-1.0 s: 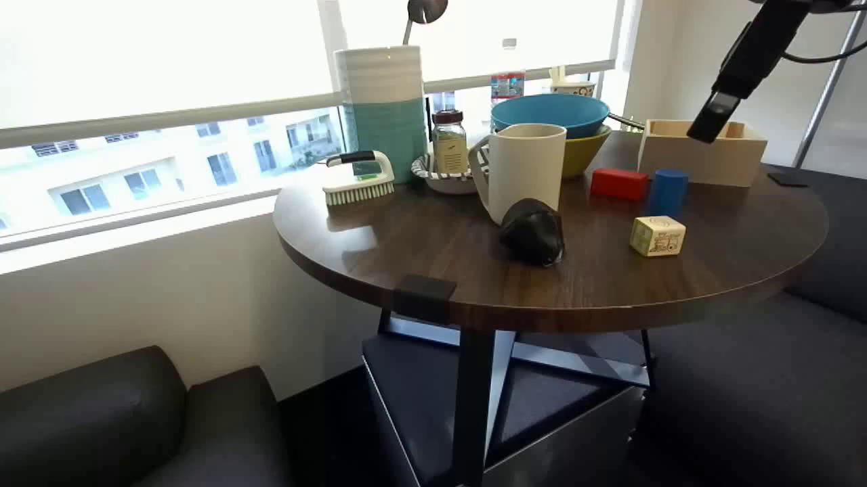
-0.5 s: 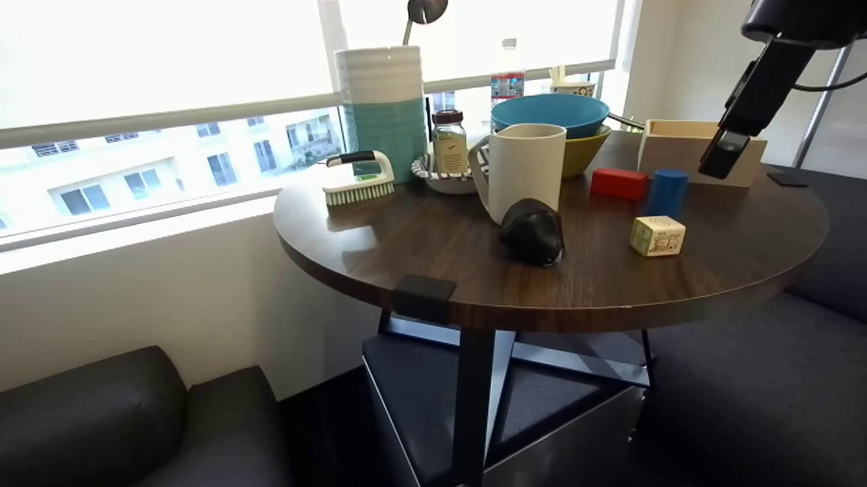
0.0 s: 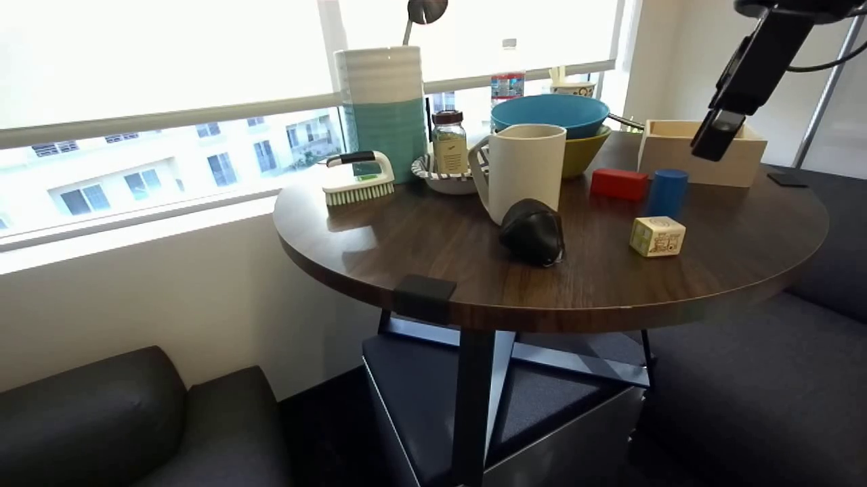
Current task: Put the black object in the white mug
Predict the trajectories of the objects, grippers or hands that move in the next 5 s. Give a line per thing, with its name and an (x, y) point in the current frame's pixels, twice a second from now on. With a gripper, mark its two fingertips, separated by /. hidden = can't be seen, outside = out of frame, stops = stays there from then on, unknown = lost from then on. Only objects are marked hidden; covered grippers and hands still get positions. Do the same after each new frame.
black rounded object: (531, 233) (531, 233) (531, 233) (531, 233) (531, 233) (532, 232) (546, 222) (560, 212) (553, 145) (544, 74) (542, 66)
gripper: (700, 149)/(702, 158) (649, 179)/(641, 180) (592, 190)/(551, 186) (579, 209)/(527, 204) (580, 219)/(523, 213) (562, 232)/(516, 227) (542, 230)/(523, 228) (571, 218)/(555, 215) (573, 141)/(558, 137) (556, 69)/(542, 65) (557, 77)/(529, 73)

